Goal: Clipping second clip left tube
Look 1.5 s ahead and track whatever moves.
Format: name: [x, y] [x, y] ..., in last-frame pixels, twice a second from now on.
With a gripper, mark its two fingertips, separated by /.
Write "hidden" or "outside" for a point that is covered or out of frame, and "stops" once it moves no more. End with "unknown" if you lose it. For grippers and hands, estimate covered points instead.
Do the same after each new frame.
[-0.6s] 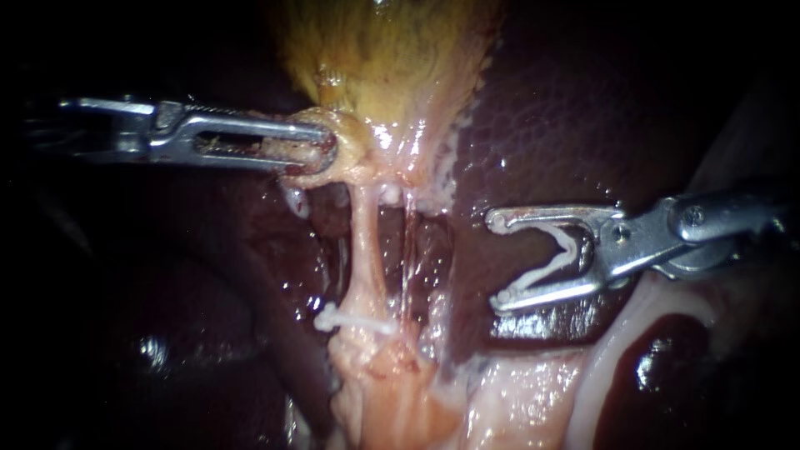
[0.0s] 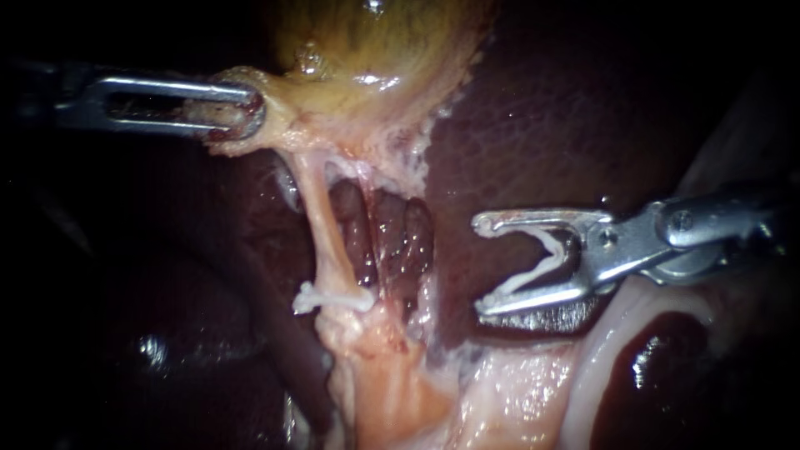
white surgical clip: [529, 260] [425, 288] [390, 274] [338, 290]
left gripper: [265, 114]/[260, 106] [270, 125]/[265, 117] [272, 129]/[268, 121] [276, 130]/[271, 122]
right gripper: [474, 224]/[478, 309] [371, 251]/[366, 339] [348, 240]/[336, 319] [291, 262]/[284, 337]

